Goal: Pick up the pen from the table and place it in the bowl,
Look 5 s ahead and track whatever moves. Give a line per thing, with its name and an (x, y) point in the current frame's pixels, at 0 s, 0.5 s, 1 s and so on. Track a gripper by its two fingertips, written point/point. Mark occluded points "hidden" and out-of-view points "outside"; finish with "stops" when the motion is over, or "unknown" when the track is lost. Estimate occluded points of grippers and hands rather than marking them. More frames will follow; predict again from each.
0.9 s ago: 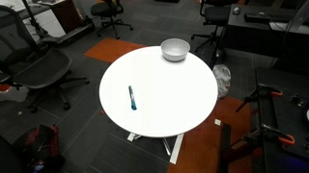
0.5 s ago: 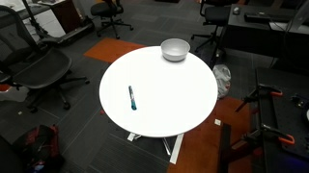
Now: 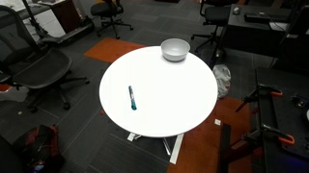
teal marker pen: (132, 98) (132, 98) (132, 98) (132, 98) (132, 98) (132, 98) (132, 98) (132, 98) (132, 98) (134, 98) (137, 89)
gripper: (287, 23)/(284, 42) (237, 29)/(230, 44) (199, 44)/(184, 56) (175, 64)/(154, 74) (159, 77)/(138, 84) (147, 80)/(127, 86) (144, 84)/(125, 90) (142, 89)/(124, 96) (142, 90)/(124, 97) (138, 92)/(129, 96) (134, 93)/(131, 95)

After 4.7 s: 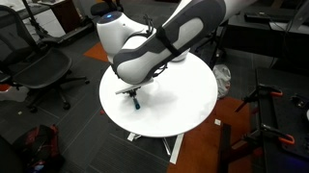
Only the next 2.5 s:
teal marker pen: (134, 98) (140, 81) (146, 64) (165, 43) (177, 32) (176, 37)
gripper: (135, 94)/(131, 95) (135, 89)/(131, 90) (146, 60)/(143, 61) (170, 35)/(166, 35) (177, 27)/(174, 27) (177, 35)/(174, 35)

